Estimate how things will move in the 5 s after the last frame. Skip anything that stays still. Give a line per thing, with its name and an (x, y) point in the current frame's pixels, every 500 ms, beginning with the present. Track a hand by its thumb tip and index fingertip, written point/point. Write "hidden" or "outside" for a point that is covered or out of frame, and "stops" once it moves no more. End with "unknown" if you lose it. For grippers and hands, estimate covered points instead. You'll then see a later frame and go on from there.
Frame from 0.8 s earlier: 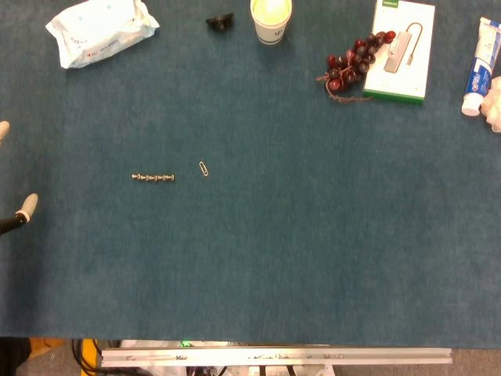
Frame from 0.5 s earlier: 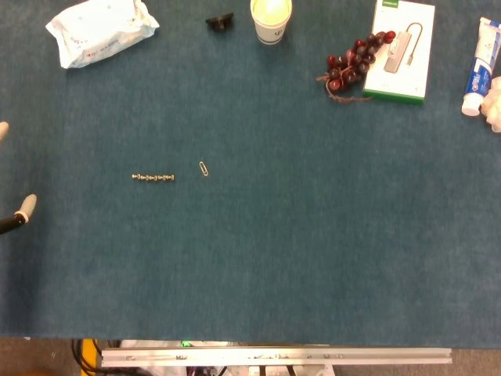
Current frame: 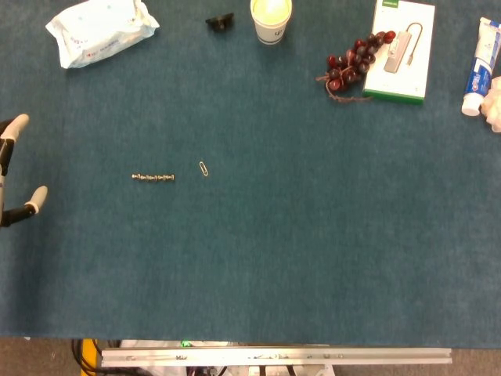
chain of metal magnetic pins: (153, 177) (153, 177) (153, 177) (153, 177) (153, 177) (153, 177) (153, 177) (154, 176) (155, 172) (153, 164) (150, 160)
left robot hand: (44, 189)/(26, 117) (76, 191)/(75, 142) (110, 194)/(112, 161) (132, 193)/(133, 171) (139, 188)/(138, 168) (140, 182)/(137, 171) (139, 179)/(137, 172) (140, 178)/(138, 172) (141, 176)/(139, 170) (140, 171)/(137, 166) (139, 170)/(135, 164)

